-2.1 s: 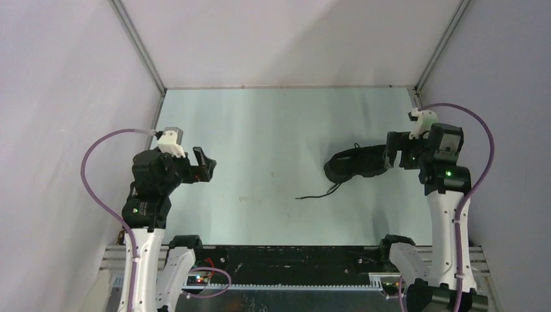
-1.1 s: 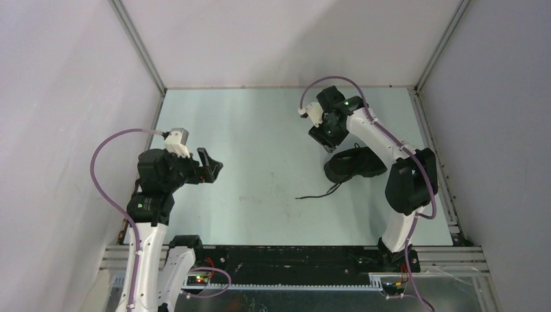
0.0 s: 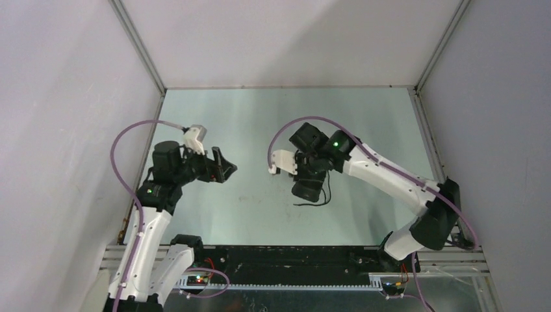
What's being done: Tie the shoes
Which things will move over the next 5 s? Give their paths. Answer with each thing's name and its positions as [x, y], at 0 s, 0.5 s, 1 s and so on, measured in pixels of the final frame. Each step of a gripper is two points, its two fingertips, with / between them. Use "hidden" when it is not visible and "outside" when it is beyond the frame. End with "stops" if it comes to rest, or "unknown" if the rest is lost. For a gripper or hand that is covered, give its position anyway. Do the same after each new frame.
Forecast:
black lace-up shoe: [313, 167] [326, 169] [339, 170] [350, 171] [351, 172] [353, 175] [354, 176] [355, 177] [347, 175] [331, 173] [307, 179]
robot's left gripper: [217, 163]/[236, 167] [263, 170]/[275, 179] [300, 153]/[310, 161] [326, 162]/[333, 172] [325, 169]/[325, 169] [329, 147]/[335, 159] [338, 157]/[340, 167] [317, 158]/[322, 170] [334, 168]/[334, 169] [296, 152]/[296, 152] [270, 189]/[270, 189]
robot's right gripper: [310, 176]/[310, 176] [333, 168]/[333, 168] [339, 175]/[339, 175] [346, 184]/[346, 184] [346, 184]/[346, 184] [349, 188]/[349, 188] [350, 191]/[350, 191] [351, 190]/[351, 190] [352, 190]/[352, 190] [326, 182]/[326, 182] [304, 196]/[304, 196]

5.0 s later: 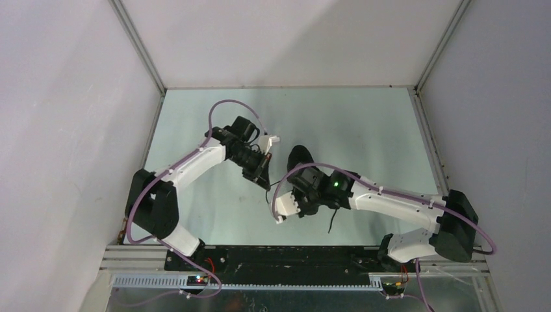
robot's left gripper: [270, 189]/[270, 189] [260, 182]/[264, 184] [276, 196]/[274, 206] [289, 211]/[283, 219] [294, 216]/[289, 220] [291, 222]/[291, 222] [269, 171]/[269, 171] [262, 169]/[262, 169] [264, 161]/[264, 161] stops
robot's right gripper: [304, 195]/[304, 195] [322, 197]/[316, 182] [350, 168]/[360, 152] [357, 164]/[368, 154] [358, 163]/[369, 154] [356, 165]/[367, 156] [345, 185]/[347, 181] [323, 198]/[324, 196] [312, 195]/[312, 193] [345, 201]/[344, 195] [336, 220]/[333, 217]

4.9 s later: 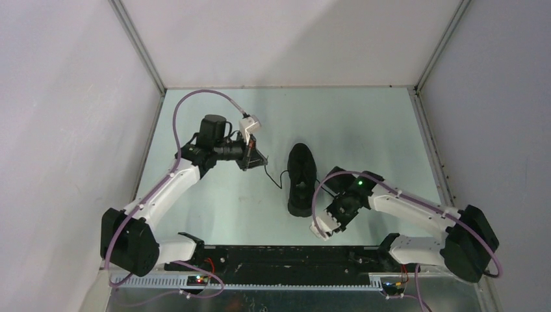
robot's left gripper: [267, 162]/[267, 162] [267, 161]/[267, 161] [268, 159]/[268, 159] [289, 148]/[289, 148] [305, 154]/[305, 154] [307, 161]/[307, 161] [303, 169]/[303, 169] [305, 168]/[305, 168] [311, 161]/[311, 161] [307, 147]/[314, 154] [294, 156]/[300, 160]
robot's right gripper: [339, 219]/[335, 216] [336, 224]/[333, 222] [323, 204]/[323, 204] [313, 163]/[313, 163] [306, 133]/[306, 133] [304, 138]/[304, 138] [305, 147]/[305, 147] [303, 150]/[303, 150] [315, 142]/[315, 142] [323, 138]/[323, 138] [325, 136]/[325, 136]

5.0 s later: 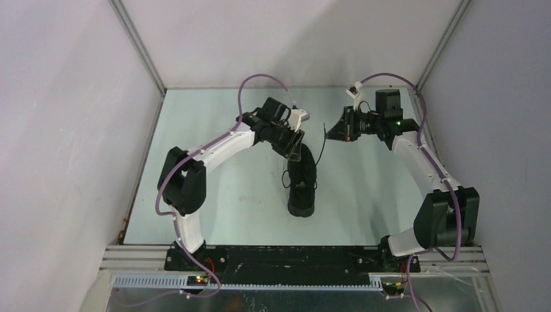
robot's left gripper: [293, 155]/[300, 160] [303, 162]/[308, 165] [304, 165]/[305, 166] [309, 150]/[310, 151] [309, 155]/[311, 158] [307, 170]/[309, 172] [303, 182]/[305, 184] [303, 170]/[303, 170] [310, 164]/[310, 164] [312, 164]/[312, 164] [314, 167]/[314, 167]
robot's right gripper: [325, 136]/[325, 136] [326, 138]/[326, 138] [326, 138]/[326, 138] [325, 137]/[325, 137] [317, 140]/[317, 140] [327, 138]/[327, 138] [329, 141]/[329, 141] [329, 140]/[329, 140] [314, 144]/[314, 144] [309, 141]/[309, 141] [308, 140]/[308, 140]

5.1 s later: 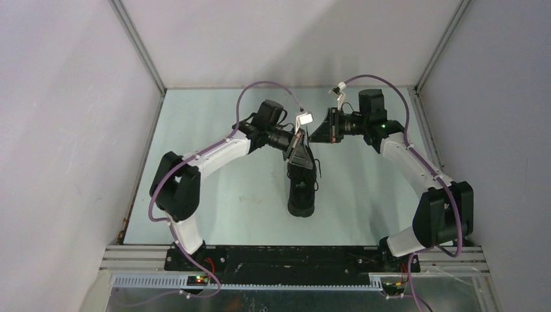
robot's left gripper: [313, 167]/[313, 167] [315, 167]/[315, 168] [316, 166]/[316, 167] [309, 169]/[309, 169] [305, 168]/[305, 168] [303, 167]/[303, 167] [299, 157]/[299, 157] [302, 153]/[302, 153] [299, 142]/[299, 142] [296, 143]/[296, 143] [295, 142]/[295, 142]
robot's right gripper: [307, 140]/[307, 140] [307, 140]/[307, 140] [305, 140]/[305, 140] [318, 139]/[321, 138] [312, 171]/[313, 164] [306, 168]/[307, 165] [304, 164]/[304, 164] [298, 167]/[298, 167] [297, 155]/[297, 155] [291, 161]/[291, 161] [288, 161]/[288, 161]

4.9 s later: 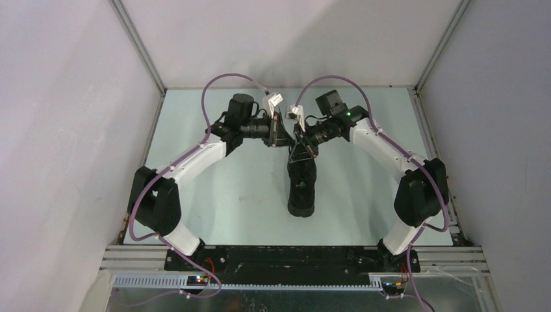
robot's left gripper: [295, 142]/[295, 142] [295, 137]/[295, 137] [296, 140]/[296, 140] [295, 144]/[295, 144] [293, 148]/[293, 148] [292, 123]/[292, 123] [290, 126]/[290, 126] [290, 123]/[290, 123] [287, 131]/[287, 131] [287, 136]/[287, 136] [292, 142]/[292, 142]
robot's right gripper: [289, 161]/[289, 161] [296, 148]/[296, 148] [289, 160]/[289, 160] [291, 161]/[291, 161] [295, 162]/[295, 162] [292, 140]/[292, 140] [285, 147]/[285, 147] [284, 144]/[284, 144] [281, 157]/[281, 157] [285, 164]/[285, 164] [290, 178]/[290, 178]

